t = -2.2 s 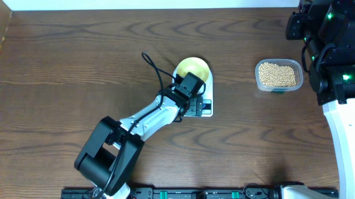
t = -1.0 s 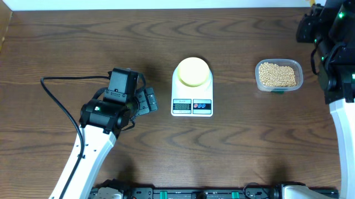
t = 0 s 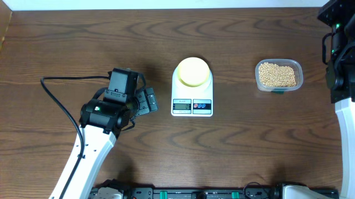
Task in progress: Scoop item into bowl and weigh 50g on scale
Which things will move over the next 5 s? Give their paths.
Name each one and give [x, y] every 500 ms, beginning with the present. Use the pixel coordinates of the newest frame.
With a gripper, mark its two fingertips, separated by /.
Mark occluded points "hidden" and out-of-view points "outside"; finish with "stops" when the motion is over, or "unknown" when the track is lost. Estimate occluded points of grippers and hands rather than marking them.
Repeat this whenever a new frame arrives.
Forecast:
robot's left gripper: [125, 103]/[152, 97] [125, 103]/[152, 97] [125, 103]/[152, 97] [125, 101]/[153, 95] [153, 96]/[178, 103] [149, 95]/[174, 104] [152, 93]/[177, 103] stops

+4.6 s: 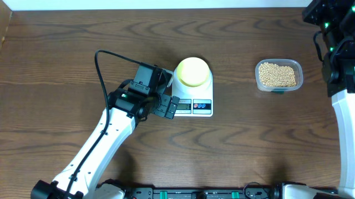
yellow measuring scoop: hidden hidden hidden hidden [320, 17] [304, 51] [291, 68] [283, 73] [279, 73] stops
robot's right gripper: outside outside outside outside [322, 29]/[322, 29] [309, 60]/[309, 60] [294, 72]/[294, 72] [287, 80]/[287, 80] [281, 82]/[281, 82] stops

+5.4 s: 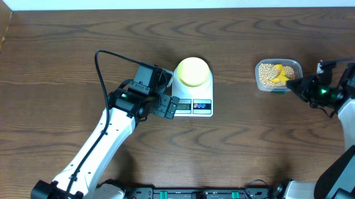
yellow measuring scoop: [280, 75] [290, 71] [275, 68] [260, 64] [244, 60] [226, 58] [208, 56] [204, 58] [200, 61] stops
robot's right gripper: [289, 83]/[289, 83] [302, 82]/[302, 82] [315, 84]/[315, 84] [303, 78]/[303, 78] [258, 68]/[258, 68] [230, 65]/[230, 65] [222, 66]/[222, 66] [216, 67]/[216, 67] [213, 71]/[213, 71] [214, 71]/[214, 71] [217, 68]/[217, 68]

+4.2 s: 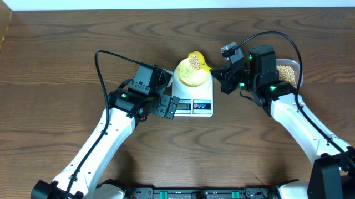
yellow measuring scoop: [199, 62] [199, 60] [200, 57] [201, 55] [211, 46] [230, 42] [282, 60] [285, 74] [278, 74] [276, 75] [282, 74]
robot's right gripper: [213, 71]/[213, 71] [215, 70]/[215, 70] [214, 68]/[214, 68] [214, 67]/[214, 67] [212, 67]/[212, 67] [251, 54]/[251, 54] [296, 74]/[296, 74] [288, 83]/[288, 83] [278, 85]/[278, 85] [281, 84]/[281, 84] [290, 83]/[290, 83]

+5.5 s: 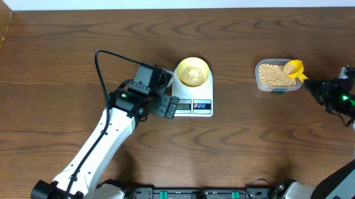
yellow measuring scoop: [296, 70] [295, 64] [267, 55] [225, 48] [199, 55] [196, 62] [197, 61] [196, 59] [197, 60] [196, 61] [196, 64]
robot's right gripper: [307, 82]/[307, 82] [309, 79]/[309, 79] [281, 68]/[281, 68] [239, 59]/[239, 59] [213, 66]/[213, 66] [208, 73]/[208, 73] [209, 72]/[209, 72] [209, 71]/[209, 71] [210, 73]/[210, 73] stops

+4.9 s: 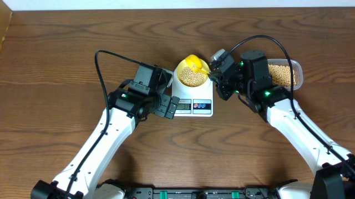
yellow measuring scoop: [195, 64] [197, 62] [191, 62] [198, 48] [280, 46] [284, 65] [281, 73] [275, 73] [276, 73] [278, 73] [279, 69]
robot's right gripper: [210, 75]/[210, 75] [212, 74]/[212, 74] [207, 75]/[207, 75] [214, 62]/[214, 62] [283, 62]/[283, 62] [291, 81]/[291, 81] [277, 84]/[277, 84] [272, 84]/[272, 84] [278, 83]/[278, 83] [287, 83]/[287, 83] [287, 81]/[287, 81]

